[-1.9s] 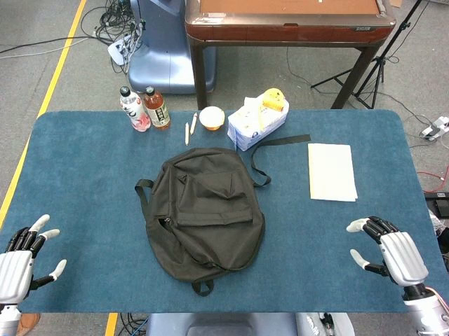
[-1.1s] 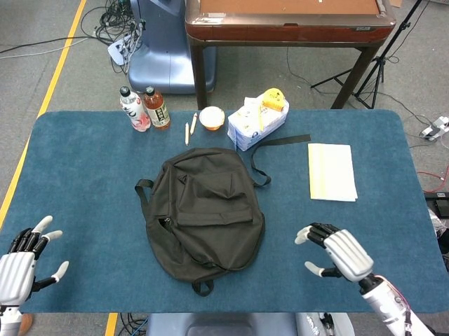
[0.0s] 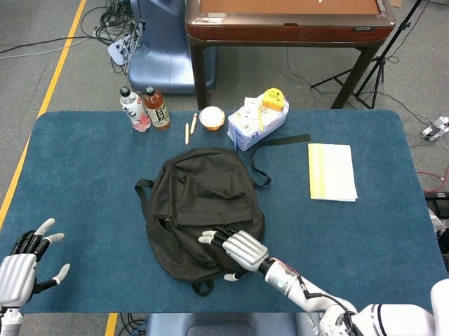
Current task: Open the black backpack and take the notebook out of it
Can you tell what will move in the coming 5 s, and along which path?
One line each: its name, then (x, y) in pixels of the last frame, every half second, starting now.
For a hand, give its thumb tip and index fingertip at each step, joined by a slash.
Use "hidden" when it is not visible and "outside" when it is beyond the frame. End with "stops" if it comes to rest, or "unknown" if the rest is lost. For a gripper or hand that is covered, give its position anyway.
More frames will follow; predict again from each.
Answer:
left robot hand: (68, 265)/(63, 236) (66, 266)/(60, 237) (66, 266)/(60, 237) (64, 267)/(59, 238) (69, 265)/(65, 235) (92, 257)/(94, 227) (126, 261)/(133, 238) (157, 265)/(167, 249) (170, 257)/(181, 243) (172, 251)/(189, 236) (178, 249)/(196, 234)
right robot hand: (225, 277)/(199, 239) (225, 255)/(207, 218) (222, 254)/(205, 217) (219, 252)/(206, 230) (217, 242)/(207, 229) (218, 220)/(209, 206) (215, 204)/(206, 188) (205, 197)/(196, 181) (198, 193)/(189, 178) (200, 191)/(191, 176) (199, 189)/(191, 173)

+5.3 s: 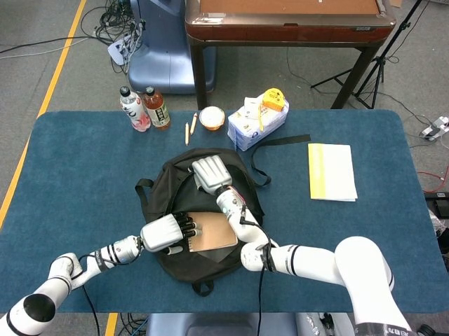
black backpack: (204, 215) (204, 215) (204, 215) (205, 215) (206, 215) (203, 218) (199, 222) (193, 230) stops
brown spiral notebook: (211, 232) (212, 231) (215, 230) (219, 229) (220, 227) (213, 232) (202, 242) (193, 255) (189, 254) (172, 231) (163, 201)
left robot hand: (182, 249)/(201, 232) (187, 247)/(206, 230) (194, 246)/(212, 228) (200, 244)/(215, 227) (203, 240)/(213, 230) (197, 239)/(205, 232) (184, 239)/(194, 234) (175, 240)/(189, 236) (180, 239)/(193, 235) (166, 216)/(177, 211) (166, 182)/(173, 172)
right robot hand: (199, 187)/(191, 171) (200, 187)/(192, 171) (202, 187)/(194, 171) (203, 186)/(195, 171) (204, 185)/(197, 169) (205, 187)/(197, 171) (206, 192)/(197, 175) (202, 193)/(193, 179) (196, 206)/(184, 181) (203, 211)/(190, 174) (238, 195)/(225, 152)

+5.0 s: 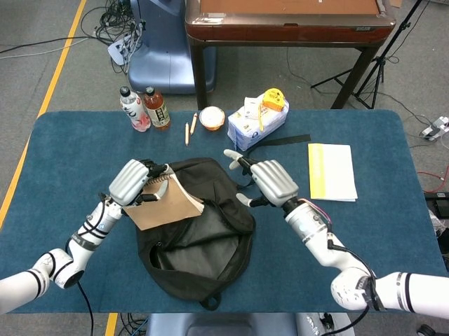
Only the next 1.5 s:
brown spiral notebook: (163, 201) (173, 192) stops
left robot hand: (166, 182)/(173, 172) (182, 178)/(191, 156) (161, 181)/(162, 139) (92, 204)/(85, 169)
right robot hand: (238, 195)/(225, 152) (257, 197)/(246, 153) (280, 203)/(269, 160) (323, 212)/(315, 174)

